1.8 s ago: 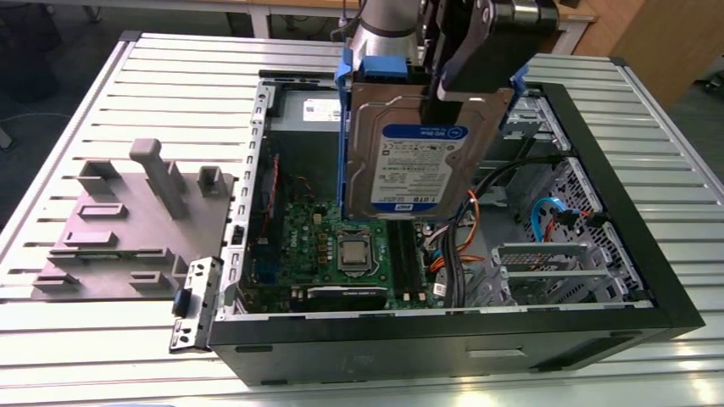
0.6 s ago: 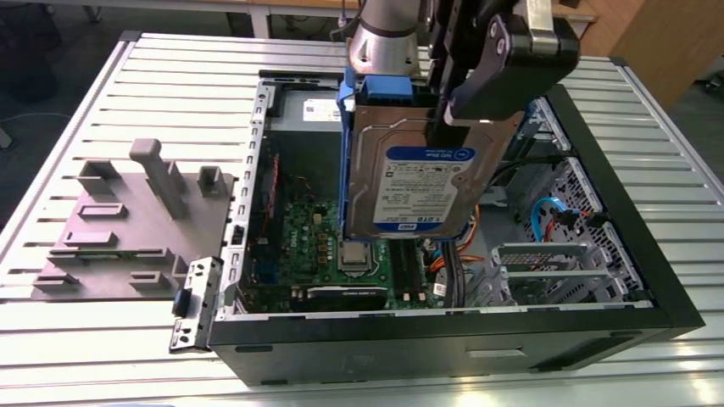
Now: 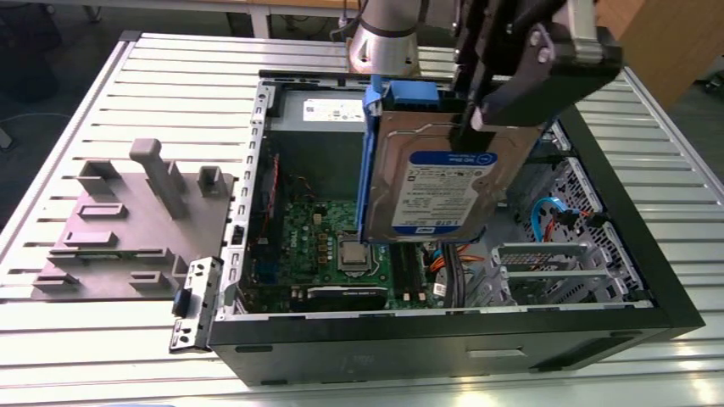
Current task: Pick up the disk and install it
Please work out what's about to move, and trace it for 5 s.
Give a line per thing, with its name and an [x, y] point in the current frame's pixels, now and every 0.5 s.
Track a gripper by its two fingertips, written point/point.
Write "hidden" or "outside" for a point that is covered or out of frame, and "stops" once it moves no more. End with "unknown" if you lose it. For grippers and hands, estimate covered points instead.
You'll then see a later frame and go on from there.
hard disk in blue caddy: [448, 161] [467, 164] [489, 166] [506, 167] [521, 168] [540, 169] [556, 170] [570, 170] [581, 171] [583, 171] [588, 172]
gripper: [461, 121]/[469, 147] [488, 123]/[499, 149] [514, 124]/[525, 150] [530, 125]/[542, 150] [544, 124]/[558, 150] [564, 124]/[578, 149] [585, 124]/[601, 149] [603, 124]/[620, 148] [615, 123]/[632, 148] [615, 123]/[632, 148] [622, 124]/[640, 149]

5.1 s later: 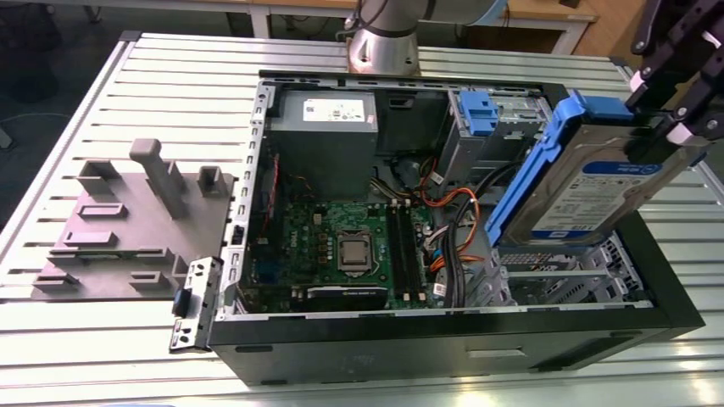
hard disk in blue caddy: [590, 173] [600, 176] [606, 183] [609, 188] [607, 192] [605, 196] [604, 200] [602, 201] stops
gripper: [625, 124]/[643, 149] [636, 128]/[654, 153] [647, 134]/[665, 159] [647, 143]/[666, 168] [646, 150]/[664, 174] [644, 155]/[661, 179] [643, 157]/[660, 181] [641, 157]/[659, 182] [639, 156]/[656, 180] [637, 159]/[653, 183] [635, 161]/[652, 185]

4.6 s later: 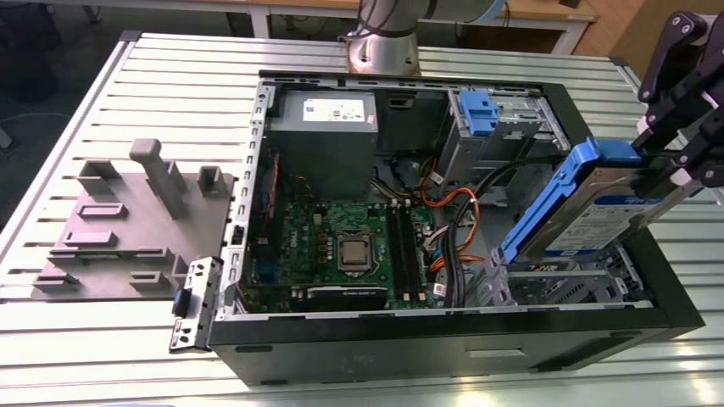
hard disk in blue caddy: [597, 202] [596, 203] [595, 204] [593, 204] [592, 205] [591, 207] [588, 212] [584, 217] [579, 223] [574, 228] [571, 233]
gripper: [636, 159]/[653, 183] [635, 161]/[651, 185] [635, 161]/[651, 186] [634, 163]/[649, 187] [631, 166]/[647, 190] [631, 166]/[646, 190] [627, 171]/[641, 195] [621, 178]/[635, 202] [615, 185]/[628, 209] [609, 192]/[622, 216] [604, 199]/[616, 222]

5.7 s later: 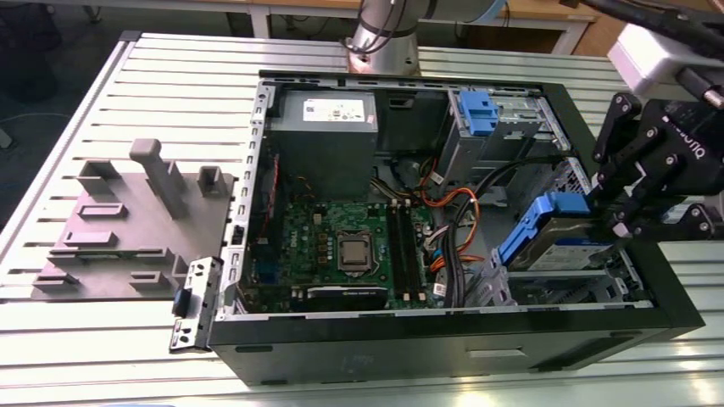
hard disk in blue caddy: [565, 240] [560, 244] [557, 248] [553, 253] [550, 257] [547, 259] [546, 261] [544, 262] [544, 263] [540, 268] [534, 275]
gripper: [597, 208]/[609, 231] [592, 214]/[603, 237] [588, 220]/[598, 243] [583, 226]/[594, 249] [579, 232]/[589, 254] [576, 236]/[586, 258] [575, 237]/[585, 259] stops

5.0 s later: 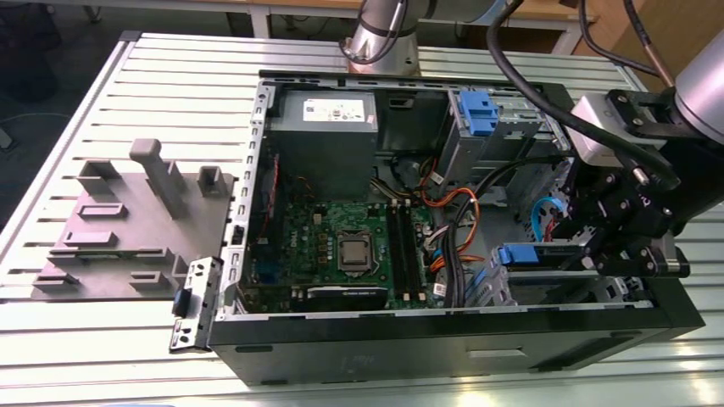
gripper: [572, 236]/[584, 264] [571, 237]/[584, 266] [573, 235]/[585, 264] [574, 234]/[586, 263] [574, 234]/[586, 263] [574, 234]/[586, 263] [576, 231]/[589, 260] [583, 222]/[597, 251] [588, 217]/[602, 246] [586, 214]/[600, 243] [583, 207]/[596, 235]

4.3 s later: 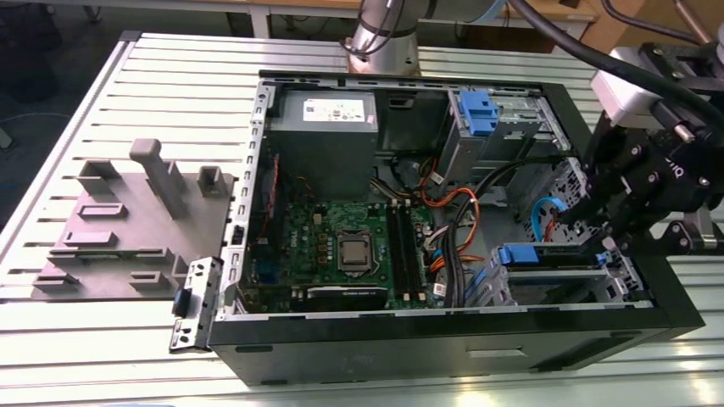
gripper: [587, 216]/[601, 245] [584, 210]/[598, 239] [581, 202]/[594, 231] [583, 201]/[596, 228] [581, 205]/[594, 233] [578, 209]/[591, 236] [578, 209]/[591, 236] [579, 213]/[588, 232] [582, 220]/[585, 225] stops

